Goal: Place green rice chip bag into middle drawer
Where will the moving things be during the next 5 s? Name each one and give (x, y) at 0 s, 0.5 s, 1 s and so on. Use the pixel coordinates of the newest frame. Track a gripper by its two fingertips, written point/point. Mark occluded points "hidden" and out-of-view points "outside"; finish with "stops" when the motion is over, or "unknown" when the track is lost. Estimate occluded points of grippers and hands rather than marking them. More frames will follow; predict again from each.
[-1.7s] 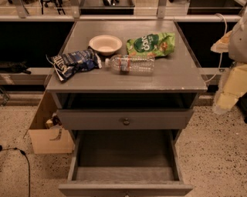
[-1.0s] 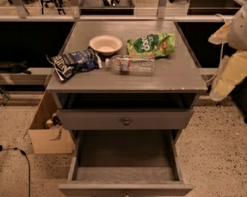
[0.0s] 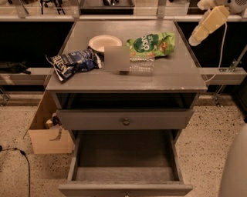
robot gripper: (193, 43)/(194, 35) (192, 41)/(194, 33) (190, 38)/(192, 31) (198, 28)/(199, 22) (202, 24)/(203, 18) (200, 26)/(201, 21) (190, 36)/(192, 30) (180, 45)/(182, 37) (175, 46)/(178, 38) (170, 46)/(172, 39) (165, 47)/(167, 40)

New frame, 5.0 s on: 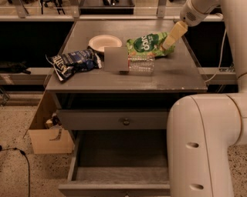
green rice chip bag: (151, 45) (151, 45) (151, 45) (151, 45) (151, 45) (148, 44) (144, 44) (140, 45) (138, 46) (138, 45) (146, 43)
robot gripper: (165, 47)/(167, 40) (163, 49)/(166, 41) (162, 50)/(165, 42) (161, 51)/(163, 42) (160, 52)/(162, 42) (151, 53)/(154, 43) (142, 54)/(146, 43) (145, 51)/(147, 46) (146, 50)/(147, 47) (147, 49)/(147, 47) (157, 44)/(158, 42)

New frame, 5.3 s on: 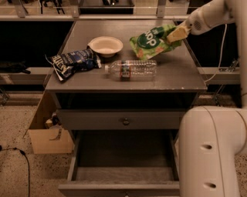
green rice chip bag: (155, 42) (173, 43) (190, 44) (199, 48) (197, 54) (201, 53) (208, 48) (213, 45) (231, 40) (242, 37) hidden
robot gripper: (168, 40)/(168, 37) (186, 42)/(187, 40) (205, 45)/(205, 42) (213, 50)/(213, 47) (210, 55)/(210, 52) (216, 54)/(216, 51) (225, 49)/(225, 46) (223, 47)/(223, 44) outside outside outside

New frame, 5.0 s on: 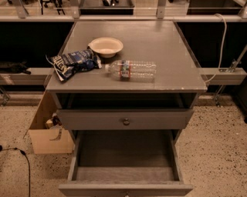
green rice chip bag: hidden (245, 13) (228, 62) (211, 85) (206, 98) (188, 107) (152, 138) (144, 139) (127, 148) (109, 158) (113, 164)
robot gripper: outside outside outside outside (242, 85)/(244, 75) (223, 92)/(225, 79) (183, 116)/(185, 95) (174, 116)/(177, 95) (154, 127)/(156, 106) (133, 137)/(135, 116) (136, 145)/(139, 124)

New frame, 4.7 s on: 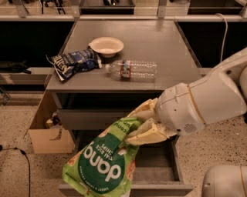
green rice chip bag: (103, 161) (119, 166) (149, 175) (173, 179) (166, 173) (157, 171) (158, 175) (161, 176) (154, 173) (146, 170) (139, 166)
robot gripper: (126, 140)/(128, 120) (141, 147)/(144, 127) (174, 161)/(178, 141) (201, 169)/(206, 149) (193, 162)/(198, 145) (179, 160)/(185, 145) (174, 165)/(179, 154) (173, 168)/(177, 159) (165, 164)/(167, 156) (156, 160)/(156, 154) (148, 157)/(146, 151)

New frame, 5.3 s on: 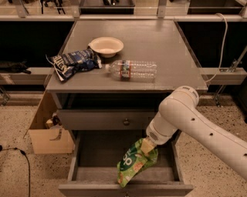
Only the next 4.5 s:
green rice chip bag: (137, 161) (137, 157) (138, 157) (138, 157) (137, 157) (135, 156) (132, 153) (136, 156) (137, 157) (138, 157)
robot gripper: (144, 152)/(142, 146) (145, 149)/(143, 144) (146, 149)/(144, 144) (146, 150)/(145, 145) (146, 151)/(144, 146) (144, 150)/(142, 145) (140, 148)/(138, 142) (144, 151)/(142, 146) (145, 152)/(144, 147) (146, 153)/(144, 146)

